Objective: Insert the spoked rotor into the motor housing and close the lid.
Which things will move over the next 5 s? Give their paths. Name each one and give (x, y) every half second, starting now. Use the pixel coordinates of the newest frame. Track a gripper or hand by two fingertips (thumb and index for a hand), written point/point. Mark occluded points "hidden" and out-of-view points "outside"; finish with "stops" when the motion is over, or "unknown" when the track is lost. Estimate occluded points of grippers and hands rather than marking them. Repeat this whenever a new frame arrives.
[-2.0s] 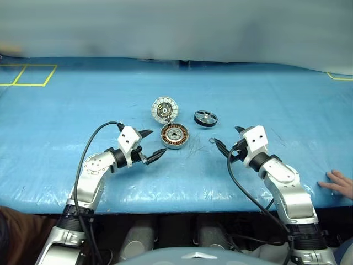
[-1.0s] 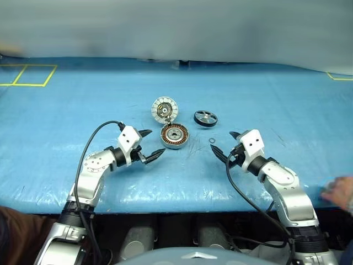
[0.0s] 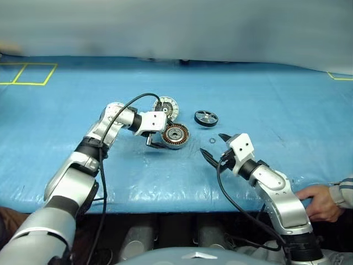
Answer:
motor housing with copper coils: (175, 136) (175, 135) (175, 135) (175, 135) (175, 140) (174, 145) (174, 148) (173, 144) (168, 142) (166, 148) (166, 150)
round silver motor lid: (165, 109) (165, 109) (166, 109) (166, 109) (174, 114) (184, 120) (190, 123) (187, 119) (175, 118) (172, 122) (174, 124)
left gripper: (174, 125)/(169, 147) (178, 128)/(165, 147) (180, 131)/(165, 152) (182, 134)/(165, 153) (182, 136)/(165, 155) (182, 139)/(165, 157) (183, 140)/(165, 158) (183, 139)/(167, 155) (178, 139)/(163, 155) (175, 143)/(161, 160) (177, 144)/(158, 167)
right gripper: (200, 148)/(218, 134) (198, 148)/(218, 136) (199, 146)/(221, 135) (200, 147)/(222, 137) (200, 148)/(222, 137) (199, 149)/(221, 137) (198, 150)/(220, 138) (198, 150)/(220, 138) (196, 150)/(217, 139) (192, 150)/(211, 137) (190, 149)/(209, 137)
hand (striped sleeve) on the right: (295, 195)/(305, 213) (294, 194)/(299, 212) (294, 194)/(299, 212) (293, 194)/(298, 211) (293, 193)/(298, 211) stops

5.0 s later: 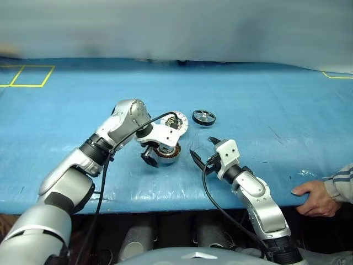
small metal washer: (210, 139) (209, 139) (209, 139) (208, 139) (207, 139) (203, 140) (185, 142) (165, 149) (162, 151) stops
left gripper: (177, 144)/(158, 167) (175, 143)/(161, 166) (170, 142)/(166, 166) (162, 143)/(165, 166) (153, 145)/(162, 168) (153, 150)/(164, 171) (149, 149)/(162, 170) (143, 145)/(157, 165) stops
right gripper: (190, 149)/(209, 137) (191, 149)/(211, 137) (195, 147)/(213, 138) (196, 144)/(212, 139) (200, 141)/(210, 140) (200, 141)/(205, 139) (182, 145)/(188, 140) (164, 152)/(169, 148) (159, 154)/(165, 149) stops

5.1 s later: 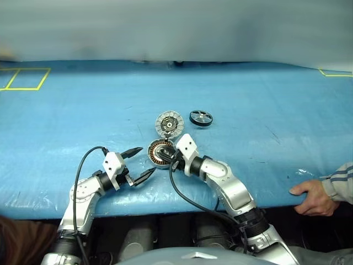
spoked rotor: (201, 118) (201, 118) (201, 118) (201, 118) (201, 118) (201, 118) (201, 118) (201, 118) (201, 118) (203, 134) (206, 154)
right gripper: (157, 153)/(162, 147) (158, 149)/(159, 147) (159, 150)/(160, 148) (158, 150)/(159, 149) (158, 149)/(159, 147) (160, 149)/(161, 147) (162, 150)/(163, 147) (177, 138)/(180, 135) (193, 126)/(199, 121) (199, 120)/(207, 115) (200, 125)/(208, 119)
hand (beige sleeve) on the right: outside outside outside outside outside outside outside outside (207, 92)/(195, 102) (209, 96)/(197, 110) (277, 101)/(272, 113)

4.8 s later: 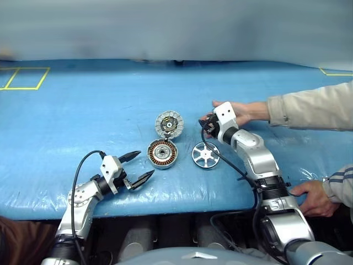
spoked rotor: (206, 155) (207, 154) (210, 156) (211, 156) (211, 156) (210, 156) (202, 153) (186, 150) (171, 146) (166, 147) (166, 150)
right gripper: (199, 120)/(207, 115) (204, 136)/(211, 128) (211, 159)/(216, 148) (211, 159)/(217, 149) (212, 160)/(217, 152) (213, 161)/(216, 156) (207, 159)/(209, 157) (191, 155)/(193, 152) (176, 151)/(178, 148) (174, 154)/(175, 147) (171, 155)/(173, 146)
hand (beige sleeve) on the right: (213, 102)/(201, 118) (342, 100)/(344, 108) outside outside outside outside outside outside outside outside outside

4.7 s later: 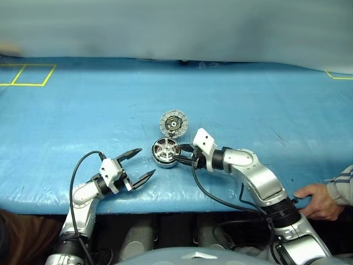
round silver motor lid: (174, 124) (173, 124) (173, 124) (172, 124) (170, 124) (166, 128) (161, 139) (158, 151) stops
right gripper: (172, 157)/(175, 146) (170, 153)/(172, 145) (168, 149)/(169, 145) (177, 135)/(178, 132) (182, 124)/(184, 122) (170, 123)/(171, 121) (162, 134)/(163, 133) (161, 146)/(162, 143) (159, 146)/(164, 139) (154, 152)/(163, 139) (151, 157)/(163, 140)
hand (striped sleeve) on the right: (293, 194)/(299, 211) (293, 194)/(298, 211) (293, 193)/(297, 211) (292, 193)/(297, 211) (290, 192)/(295, 209) stops

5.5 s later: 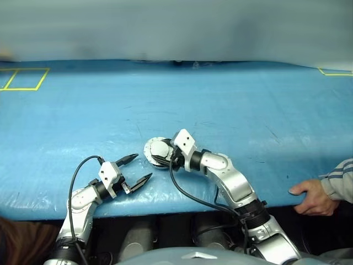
left gripper: (138, 155)/(152, 173) (138, 155)/(152, 173) (138, 152)/(153, 170) (138, 150)/(153, 166) (143, 150)/(152, 161) (149, 151)/(152, 156) (151, 152)/(152, 153) stops
right gripper: (152, 156)/(162, 140) (156, 157)/(165, 141) (156, 157)/(165, 141) (156, 157)/(165, 141) (156, 157)/(165, 141) (156, 157)/(165, 141) (156, 156)/(166, 140) (161, 150)/(173, 139) (172, 152)/(175, 156) (169, 154)/(172, 158) (169, 154)/(172, 158)

